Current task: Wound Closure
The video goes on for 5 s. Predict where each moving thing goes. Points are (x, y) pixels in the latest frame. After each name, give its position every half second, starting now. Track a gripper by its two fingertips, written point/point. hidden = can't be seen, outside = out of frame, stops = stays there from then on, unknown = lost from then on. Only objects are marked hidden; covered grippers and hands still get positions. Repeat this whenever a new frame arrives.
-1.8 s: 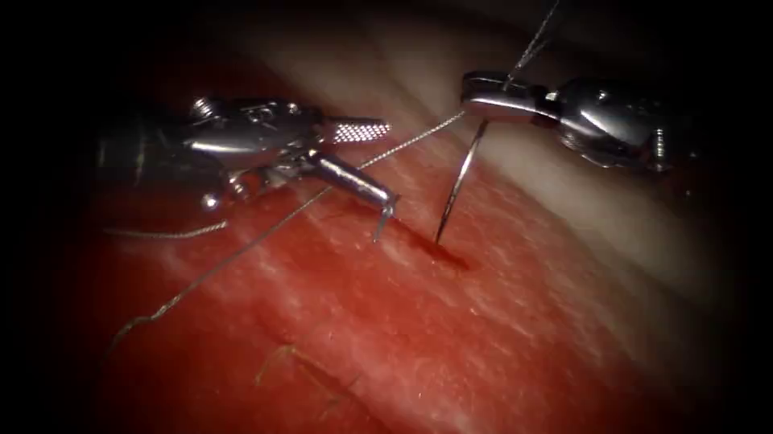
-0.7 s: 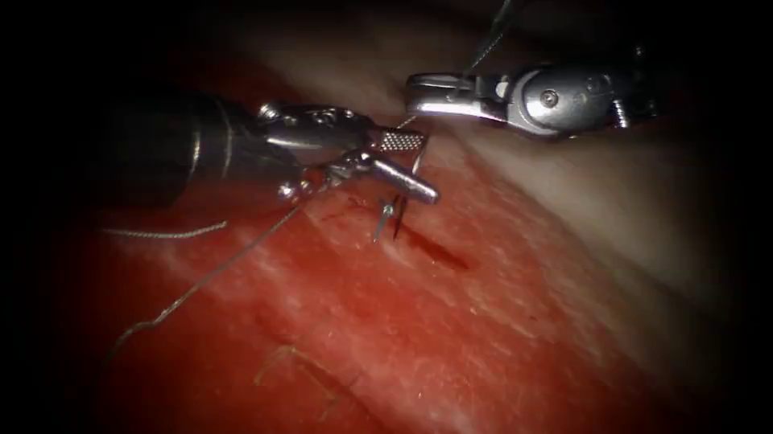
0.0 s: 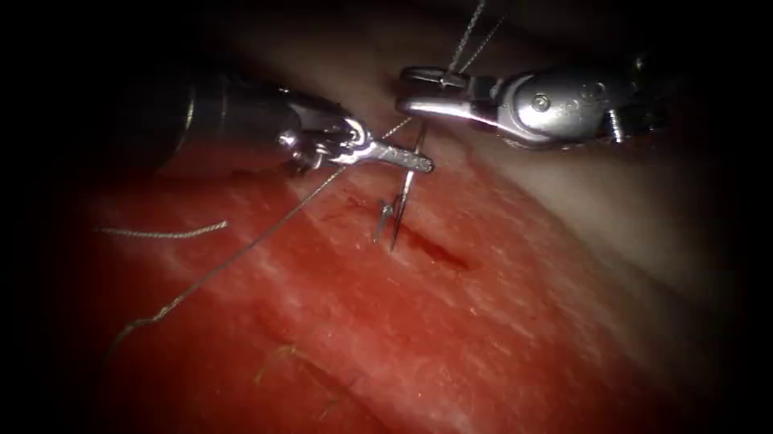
curved suture needle: (415, 163) (412, 159) (413, 159) (414, 162) (421, 162) (452, 152) (479, 143) (485, 135) (480, 129) (467, 129) (458, 134)
braided suture thread: (347, 165) (347, 164) (346, 163) (344, 164) (345, 164) (357, 160) (368, 156) (375, 153) (376, 151) (380, 150) (383, 150)
left gripper: (431, 162)/(432, 168) (429, 158)/(430, 163) (430, 156)/(432, 161) (432, 157)/(434, 163) (431, 160)/(433, 167) (421, 163)/(424, 177) (416, 188)/(420, 207) (434, 272)/(435, 290) (431, 264)/(431, 285) (420, 265)/(420, 292) (416, 265)/(417, 296)
right gripper: (400, 74)/(400, 104) (400, 74)/(391, 122) (407, 73)/(394, 118) (406, 80)/(396, 111) (409, 86)/(403, 105) (441, 82)/(435, 99) (467, 80)/(460, 97) (469, 88)/(459, 108) (463, 91)/(454, 111) (449, 94)/(440, 113) (442, 100)/(434, 118)

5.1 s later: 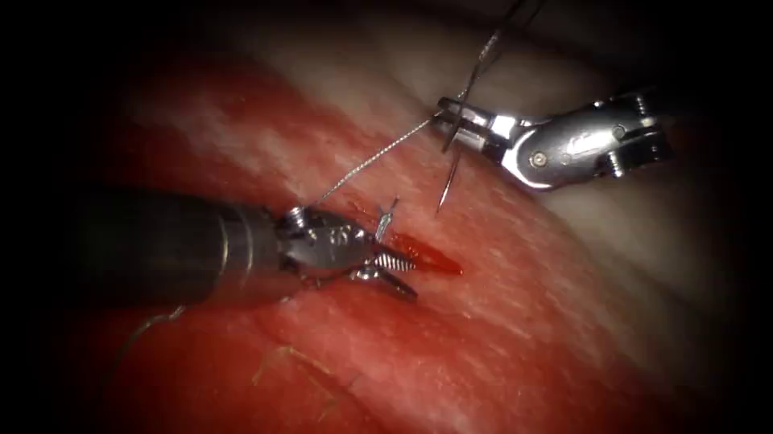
curved suture needle: (457, 135) (457, 156) (446, 185) (454, 199) (474, 176) (481, 152) (472, 154) (456, 164) (448, 175) (439, 200) (430, 225)
braided suture thread: (384, 151) (389, 152) (394, 153) (399, 149) (405, 150) (406, 153) (403, 156) (397, 159) (395, 161) stops
right gripper: (441, 101)/(434, 119) (444, 115)/(436, 133) (430, 145)/(422, 164) (430, 158)/(422, 177) (442, 148)/(434, 166) (453, 132)/(444, 148) (447, 132)/(439, 147) (434, 137)/(428, 151) (427, 145)/(422, 158) (419, 169)/(414, 181) (410, 193)/(406, 205)

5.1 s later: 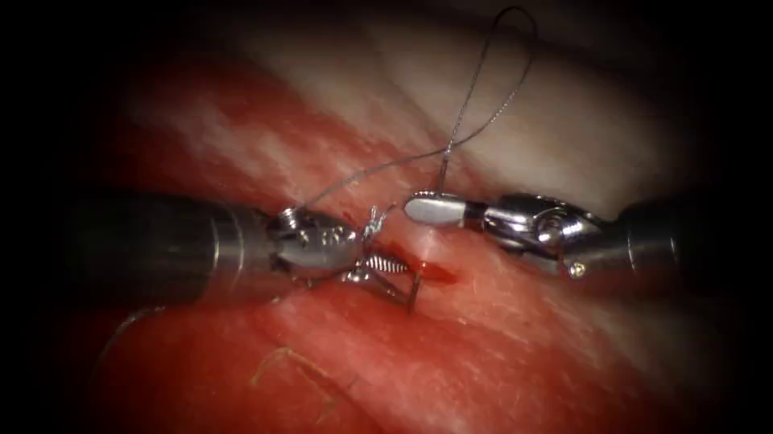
curved suture needle: (429, 230) (425, 241) (431, 233) (437, 226) (432, 231) (424, 247) (416, 258) (407, 263) (411, 217) (432, 121) (457, 181)
braided suture thread: (391, 163) (390, 161) (395, 157) (399, 156) (401, 172) (407, 185) (406, 189) stops
left gripper: (406, 268)/(405, 301) (394, 266)/(387, 309) (411, 261)/(393, 304) (437, 251)/(411, 298) (435, 258)/(421, 290) (428, 264)/(422, 282) (419, 267)/(412, 285) (405, 273)/(397, 293) (406, 235)/(401, 257) (430, 146)/(426, 170) (459, 222)/(457, 244)
right gripper: (408, 198)/(405, 210) (406, 197)/(408, 223) (434, 184)/(443, 216) (469, 177)/(480, 211) (478, 180)/(488, 216) (472, 186)/(481, 221) (465, 192)/(475, 227) (461, 199)/(471, 234) (459, 203)/(469, 236) (464, 199)/(472, 224) (490, 198)/(500, 217)

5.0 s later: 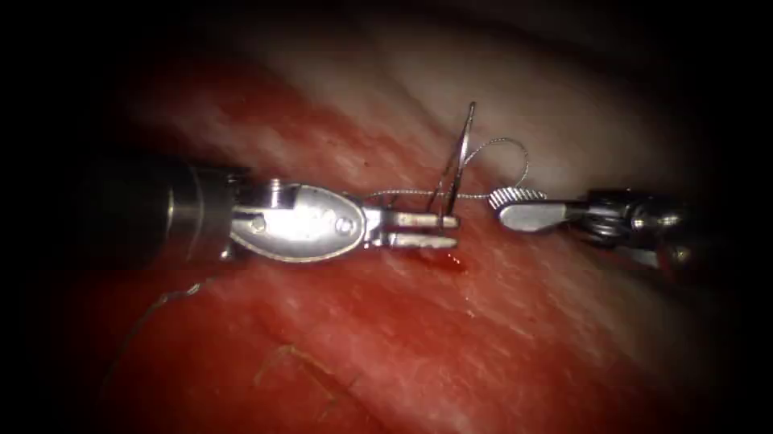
curved suture needle: (457, 181) (466, 205) (467, 209) (467, 206) (467, 202) (480, 207) (487, 228) (472, 217) (468, 207) (458, 209) (455, 211)
left gripper: (459, 222)/(457, 244) (475, 252)/(474, 273) (477, 258)/(477, 278) (475, 258)/(475, 278) (458, 243)/(455, 287) (398, 195)/(389, 323) (402, 243)/(398, 274) (418, 243)/(414, 251) (422, 241)/(416, 250) (417, 252)/(410, 260) (420, 256)/(412, 263)
right gripper: (490, 198)/(500, 217) (483, 194)/(485, 203) (454, 197)/(453, 204) (445, 190)/(443, 196) (441, 178)/(438, 183) (457, 168)/(454, 175) (466, 164)/(459, 178) (452, 142)/(445, 158) (449, 128)/(441, 145) (437, 131)/(431, 151) (434, 136)/(428, 155)

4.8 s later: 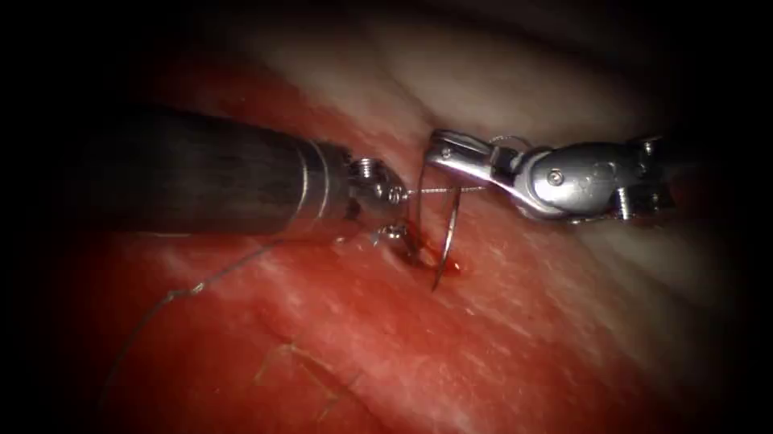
curved suture needle: (455, 211) (455, 212) (455, 192) (440, 207) (426, 224) (435, 221) (440, 219) (442, 221) (441, 227) (435, 233) (430, 240)
left gripper: (420, 257)/(412, 264) (419, 256)/(412, 262) (413, 259)/(403, 265) (407, 251)/(396, 266) (397, 252)/(380, 268) (404, 289)/(391, 315) (406, 312)/(395, 343) (399, 313)/(386, 343) (390, 315)/(378, 345) stops
right gripper: (434, 135)/(428, 154) (434, 137)/(428, 157) (441, 113)/(434, 131) (424, 130)/(417, 149) (409, 162)/(402, 182) (418, 163)/(411, 184) (424, 163)/(416, 183) (431, 162)/(424, 180) (438, 166)/(430, 182) (431, 172)/(423, 188) (424, 177)/(417, 194)

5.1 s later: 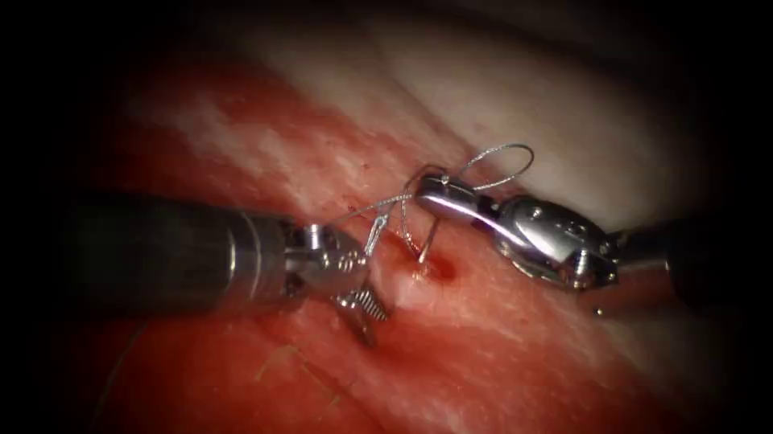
curved suture needle: (429, 241) (421, 248) (413, 254) (415, 259) (426, 257) (428, 257) (425, 258) (422, 260) (394, 265) (382, 263) (395, 257)
left gripper: (385, 319)/(372, 346) (376, 314)/(361, 340) (366, 308)/(351, 335) (350, 289)/(336, 321) (383, 274)/(357, 317) (404, 272)/(378, 314) (417, 280)/(399, 312) (430, 288)/(420, 309) (413, 291)/(404, 305) (399, 279)/(387, 294) (400, 259)/(385, 281)
right gripper: (423, 178)/(415, 195) (410, 198)/(405, 211) (398, 217)/(394, 227) (399, 195)/(414, 216) (445, 186)/(465, 206) (466, 184)/(488, 205) (471, 186)/(492, 209) (475, 189)/(497, 213) (473, 193)/(495, 217) (471, 201)/(493, 224) (470, 207)/(493, 231)

